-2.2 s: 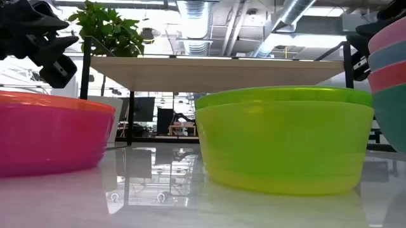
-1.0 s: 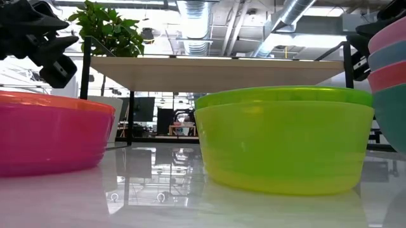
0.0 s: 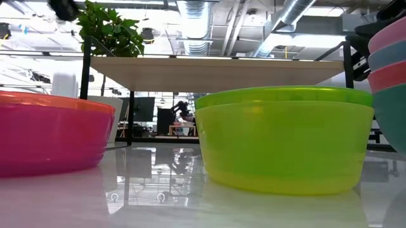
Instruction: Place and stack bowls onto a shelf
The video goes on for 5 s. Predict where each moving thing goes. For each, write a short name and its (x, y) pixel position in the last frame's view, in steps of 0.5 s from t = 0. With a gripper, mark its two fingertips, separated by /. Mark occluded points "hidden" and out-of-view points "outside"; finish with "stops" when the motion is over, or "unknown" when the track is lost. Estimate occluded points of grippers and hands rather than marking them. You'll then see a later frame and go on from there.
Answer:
robot's left gripper: outside outside outside outside outside outside (32, 25)/(34, 4) (36, 77)/(33, 67) (25, 104)/(22, 99) (30, 106)/(29, 103) (27, 118)/(25, 117)
robot's right gripper: (361, 30)/(349, 41) (362, 29)/(349, 41) outside/(354, 5) outside outside outside outside/(371, 7) outside/(371, 10) outside/(370, 7) stops

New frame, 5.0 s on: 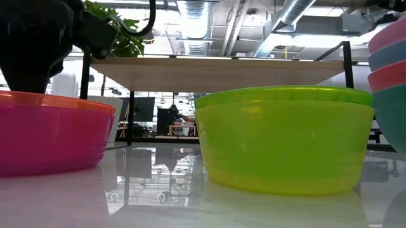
orange translucent bowl: (46, 130) (46, 130) (34, 129) (35, 99) (47, 55) (58, 15) hidden (161, 16) (149, 43) (154, 46) (151, 52)
purple translucent bowl: (46, 139) (46, 139) (34, 139) (34, 112) (43, 104) (47, 140) stops
robot's left gripper: (26, 119)/(24, 118) (24, 115)/(23, 114) (14, 117)/(14, 117) (17, 91)/(17, 91) (36, 61)/(36, 61) outside outside (147, 18)/(147, 18) (140, 42)/(140, 42) (145, 45)/(145, 45) (141, 57)/(141, 57)

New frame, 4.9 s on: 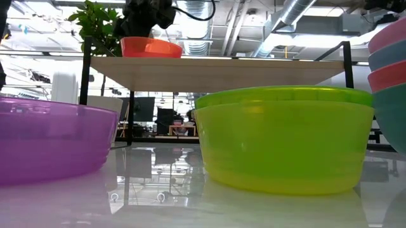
robot's left gripper: (142, 55)/(142, 55) (140, 57)/(144, 55) (138, 14)/(142, 3) outside outside (187, 35)/(199, 19) (217, 75)/(244, 59) (197, 104)/(225, 96) (201, 111)/(218, 107) (199, 118)/(214, 115) (211, 122)/(212, 122)

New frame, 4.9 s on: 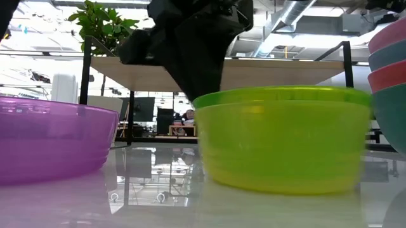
green translucent bowl: (282, 133) (296, 131) (276, 110) (262, 100) (259, 99) (290, 133) (303, 134) (303, 134) (303, 134) (303, 134) (314, 126)
yellow translucent bowl: (282, 146) (296, 147) (274, 123) (258, 111) (256, 109) (290, 145) (303, 146) (303, 146) (303, 146) (303, 146) (316, 139)
robot's left gripper: (210, 119)/(212, 118) (209, 124)/(209, 124) (221, 68)/(221, 68) (223, 56)/(223, 56) (239, 31)/(239, 31) (239, 23)/(240, 22) (248, 65)/(277, 48) (222, 112)/(252, 106) (210, 110)/(238, 106) (219, 119)/(233, 118) (236, 116)/(238, 116)

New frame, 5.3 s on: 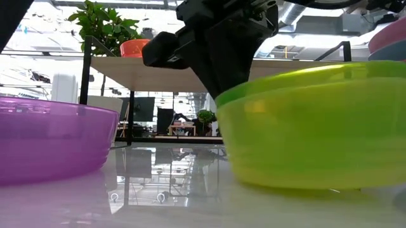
green translucent bowl: (321, 120) (303, 102) (285, 84) (280, 61) (238, 98) (213, 131) stops
yellow translucent bowl: (323, 134) (302, 114) (280, 94) (276, 71) (236, 107) (214, 139) (214, 142) stops
robot's left gripper: (234, 120)/(234, 120) (240, 90)/(240, 90) (239, 41)/(239, 41) (245, 21)/(245, 21) (256, 8)/(256, 8) (250, 33)/(264, 21) (217, 54)/(239, 28) (212, 92)/(223, 83) (224, 98)/(234, 87) (218, 119)/(226, 114) (219, 120)/(221, 118)

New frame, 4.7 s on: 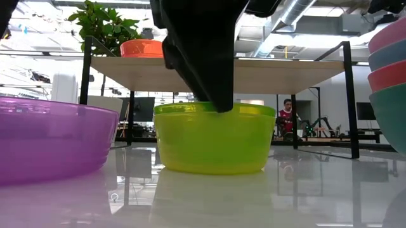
green translucent bowl: (214, 134) (210, 134) (219, 103) (218, 57) (213, 54) hidden hidden hidden (165, 30) (163, 34) (162, 32)
yellow translucent bowl: (214, 142) (210, 142) (219, 111) (219, 65) (213, 63) (215, 87) (217, 112) (219, 136) stops
robot's left gripper: (220, 117)/(226, 112) (224, 118)/(224, 118) (245, 62)/(245, 62) (245, 11)/(245, 11) (241, 12)/(241, 12) (233, 9)/(233, 9) (235, 2)/(235, 2) outside outside (174, 22)/(174, 22) (173, 18)/(173, 18)

